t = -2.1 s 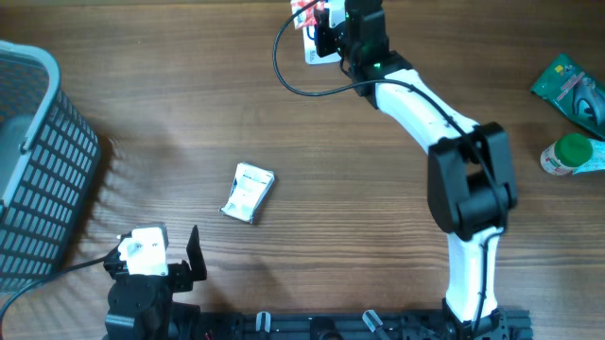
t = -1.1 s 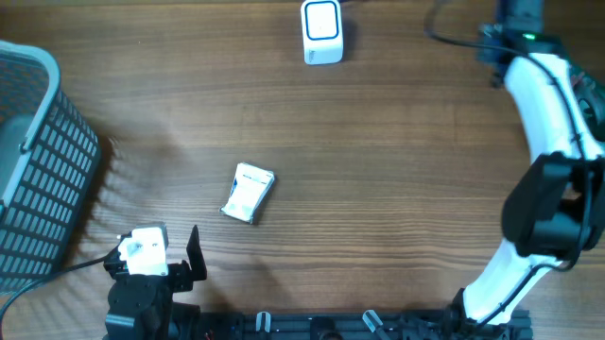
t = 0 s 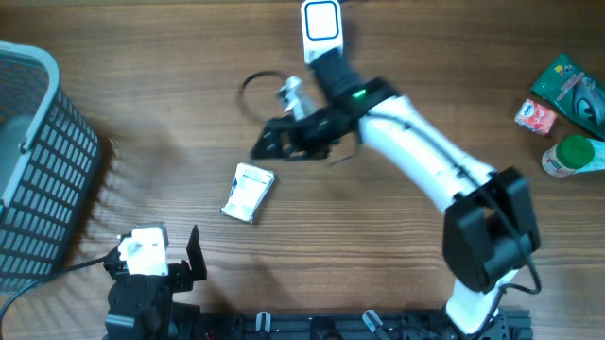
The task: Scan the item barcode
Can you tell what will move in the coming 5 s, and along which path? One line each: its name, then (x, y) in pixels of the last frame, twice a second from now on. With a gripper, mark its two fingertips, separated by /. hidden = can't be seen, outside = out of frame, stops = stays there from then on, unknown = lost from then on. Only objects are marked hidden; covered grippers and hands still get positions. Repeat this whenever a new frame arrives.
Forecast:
white pouch: (248, 193) (264, 190) (281, 188) (298, 186) (302, 183) (303, 182) (302, 182) (349, 125) (331, 89) (297, 59) (275, 35)
robot's right gripper: (250, 158)/(283, 159) (235, 186)/(277, 202) (236, 189)/(269, 199) (288, 183)/(321, 185) (282, 177)/(325, 178) (281, 203)/(318, 200) (285, 191)/(324, 194) (349, 164)/(372, 156) (301, 125)/(309, 108) (306, 98)/(322, 87) (279, 24)/(295, 26)

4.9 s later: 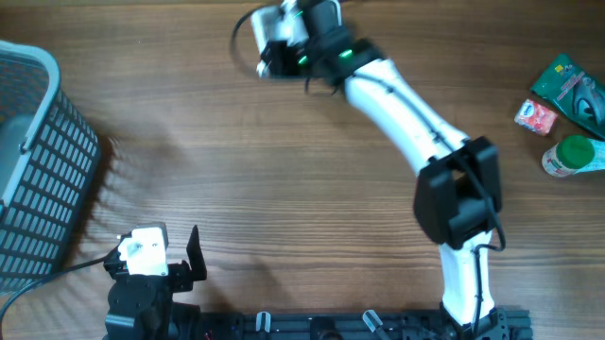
white pouch: (269, 35) (300, 36) (335, 33) (471, 79) (498, 89) stops
robot's left gripper: (139, 234)/(194, 230) (139, 234)/(194, 230) (139, 234)/(194, 230) (139, 234)/(194, 230) (139, 234)/(194, 230) (139, 234)/(194, 230) (139, 234)/(194, 230) (139, 234)/(194, 230) (139, 234)/(194, 230) (152, 188)/(208, 190) (157, 181)/(207, 179)
robot's right gripper: (263, 52)/(284, 50) (289, 47)/(296, 55) (331, 42)/(335, 50) (489, 80)/(508, 112) (536, 83)/(587, 109) (517, 200)/(601, 193) (446, 182)/(507, 160) (425, 176)/(473, 167) stops

